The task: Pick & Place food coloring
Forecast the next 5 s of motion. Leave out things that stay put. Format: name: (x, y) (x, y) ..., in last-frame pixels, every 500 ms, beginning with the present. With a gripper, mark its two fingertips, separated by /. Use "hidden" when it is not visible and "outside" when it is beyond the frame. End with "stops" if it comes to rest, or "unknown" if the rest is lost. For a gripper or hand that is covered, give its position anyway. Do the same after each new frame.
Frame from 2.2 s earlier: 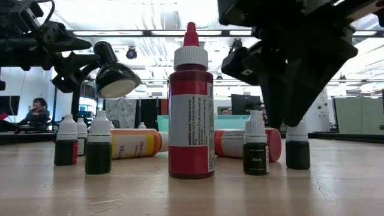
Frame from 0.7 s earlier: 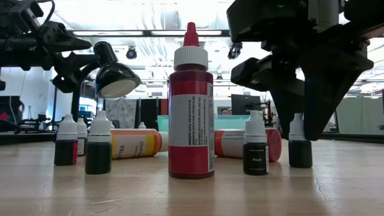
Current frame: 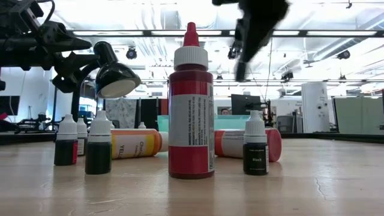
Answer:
small dark dropper bottle with white cap: (241, 68) (220, 80) hidden hidden hidden hidden hidden hidden hidden hidden hidden
robot's right gripper: (241, 63)/(241, 66) (220, 80)/(223, 80) (224, 110)/(225, 110) (226, 123)/(226, 123) (228, 126)/(227, 126) (231, 129)/(230, 128) (230, 131)/(229, 130) (232, 131)/(228, 130) (227, 120)/(222, 119) (212, 104)/(200, 103) (202, 104)/(192, 102)

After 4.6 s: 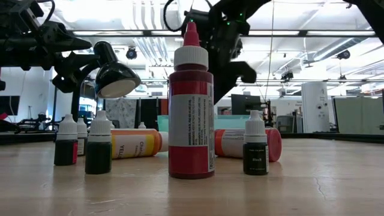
small black food coloring bottle: (256, 144) (256, 144) (256, 144) (256, 144) (256, 144) (255, 144) (254, 144) (252, 144) (252, 144) (252, 144) (242, 115)
robot's right gripper: (207, 108)/(195, 106) (205, 104)/(195, 103) (255, 93)/(238, 100) (270, 91)/(257, 100) (318, 67)/(296, 87) (340, 61)/(289, 80) (313, 119)/(259, 127) (289, 118)/(246, 123) (266, 135)/(230, 133) (261, 135)/(238, 135) (255, 135)/(243, 135)

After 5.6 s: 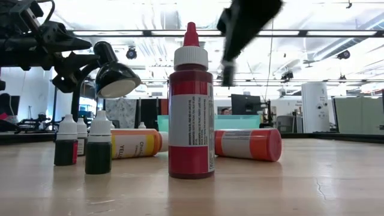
robot's right gripper: (225, 63)/(223, 65) (194, 77)/(197, 77) (200, 99)/(202, 99) (215, 125)/(217, 124) (219, 131)/(221, 131) (219, 130)/(224, 129) (206, 97)/(209, 102) (211, 72)/(198, 79) (244, 46)/(212, 54) (232, 34)/(183, 49) (220, 54)/(166, 69)

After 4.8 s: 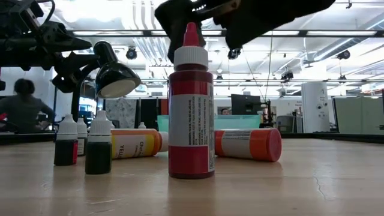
large dark red food coloring bottle: (191, 106) (191, 106) (191, 106) (191, 106) (191, 106) (191, 106) (185, 99) (170, 61) (184, 87) (203, 116) (208, 122)
robot's right gripper: (230, 45)/(174, 59) (218, 53)/(169, 69) (211, 54)/(167, 68) (205, 53)/(163, 70) (208, 52)/(168, 71) (198, 58)/(169, 70) (190, 66)/(172, 73) (170, 26)/(167, 35) (183, 72)/(188, 72) (197, 103)/(202, 103) (205, 110)/(209, 109)

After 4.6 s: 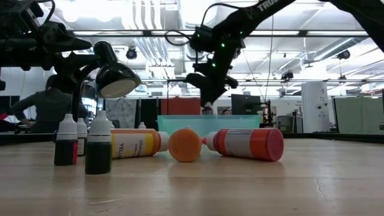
robot's right gripper: (202, 106)/(207, 106) (205, 111)/(209, 110) (202, 114)/(207, 114) (206, 107)/(213, 107) (212, 92)/(213, 99) (242, 96)/(223, 101) (184, 61)/(169, 65) (187, 52)/(166, 56) (211, 102)/(218, 115) (216, 137)/(230, 142) (219, 155)/(237, 158)

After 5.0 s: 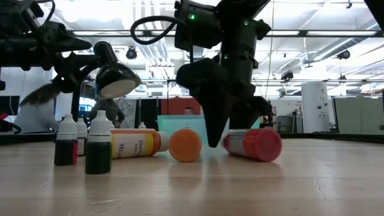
large orange-red food coloring bottle: (250, 144) (261, 144) (273, 145) (271, 144) (276, 141) (254, 124) (217, 98) (230, 107) (231, 118) (232, 121) (237, 121)
robot's right gripper: (219, 155)/(237, 158) (234, 150)/(252, 151) (241, 148)/(260, 150) (239, 144)/(260, 149) (242, 141)/(254, 145) (212, 119)/(219, 123) (205, 80)/(212, 80) (224, 91)/(233, 93) (225, 98)/(234, 100) (222, 102)/(232, 103) (219, 104)/(235, 104)

